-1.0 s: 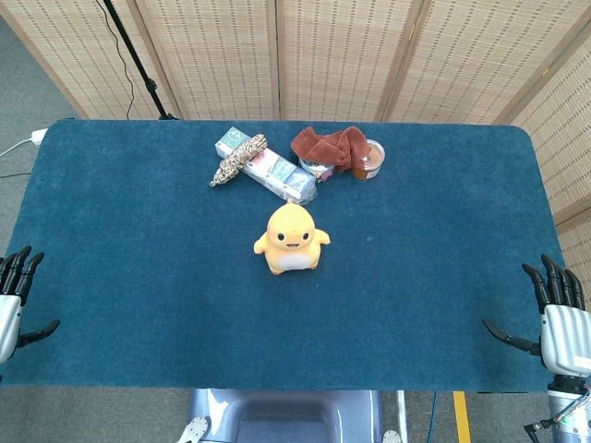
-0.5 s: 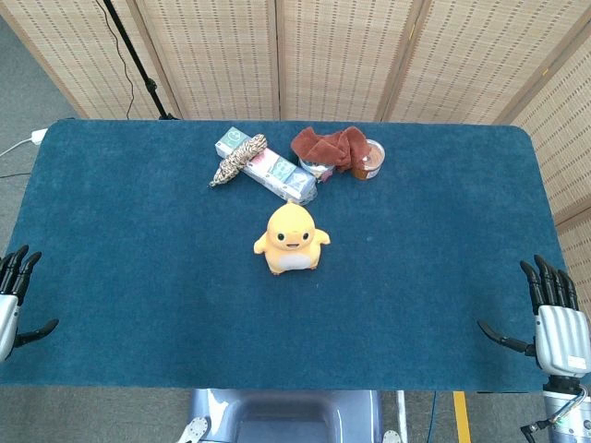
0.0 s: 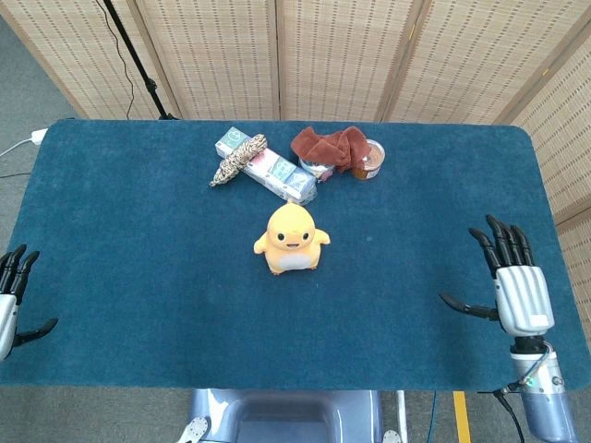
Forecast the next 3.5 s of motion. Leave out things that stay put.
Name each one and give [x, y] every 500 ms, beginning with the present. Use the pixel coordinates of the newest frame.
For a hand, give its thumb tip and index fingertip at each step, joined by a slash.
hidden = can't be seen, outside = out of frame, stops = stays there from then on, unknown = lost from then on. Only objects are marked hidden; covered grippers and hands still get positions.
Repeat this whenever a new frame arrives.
left robot hand: [56, 319]/[39, 252] [59, 316]/[39, 248] [57, 312]/[37, 245] [53, 311]/[29, 244] [49, 310]/[23, 243] stops
right robot hand: [440, 294]/[470, 230] [360, 259]/[375, 192] [295, 245]/[305, 177] [258, 242]/[267, 176] [238, 244]/[247, 181] [240, 247]/[245, 186] [252, 259]/[252, 199] [252, 257]/[251, 195]

